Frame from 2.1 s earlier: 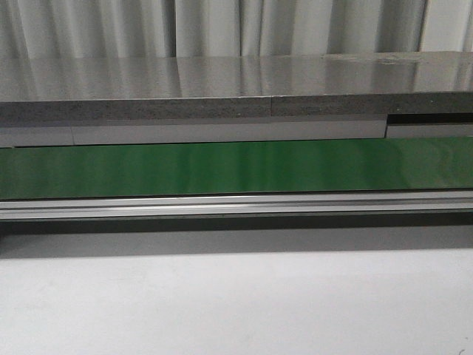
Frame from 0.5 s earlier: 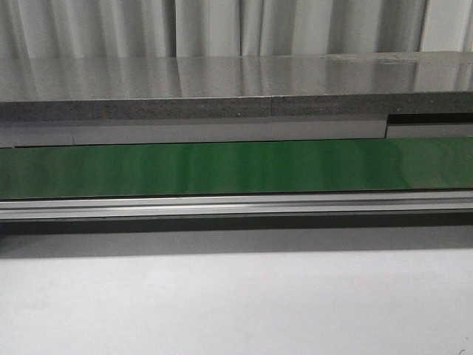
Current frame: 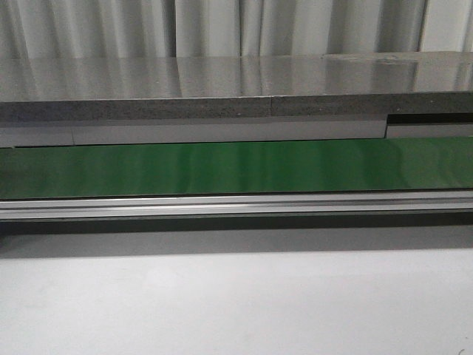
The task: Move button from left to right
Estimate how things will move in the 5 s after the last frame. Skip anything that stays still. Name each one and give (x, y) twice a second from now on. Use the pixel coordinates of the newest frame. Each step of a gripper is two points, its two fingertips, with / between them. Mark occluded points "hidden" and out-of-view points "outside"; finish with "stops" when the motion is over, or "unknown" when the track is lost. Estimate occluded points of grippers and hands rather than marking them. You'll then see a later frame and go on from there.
black push button with yellow cap: hidden hidden hidden hidden (46, 163) (76, 162) (107, 162) (137, 161) (169, 160) (201, 159) (233, 159)

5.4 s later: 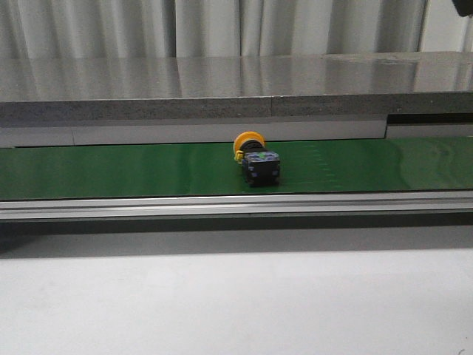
black push button with yellow cap: (257, 158) (292, 157) (324, 157) (352, 136) hidden hidden hidden hidden hidden hidden hidden
robot's right gripper: outside (343, 90)/(391, 94) (321, 153)/(363, 149) (328, 154)/(355, 151) outside outside outside outside outside outside outside

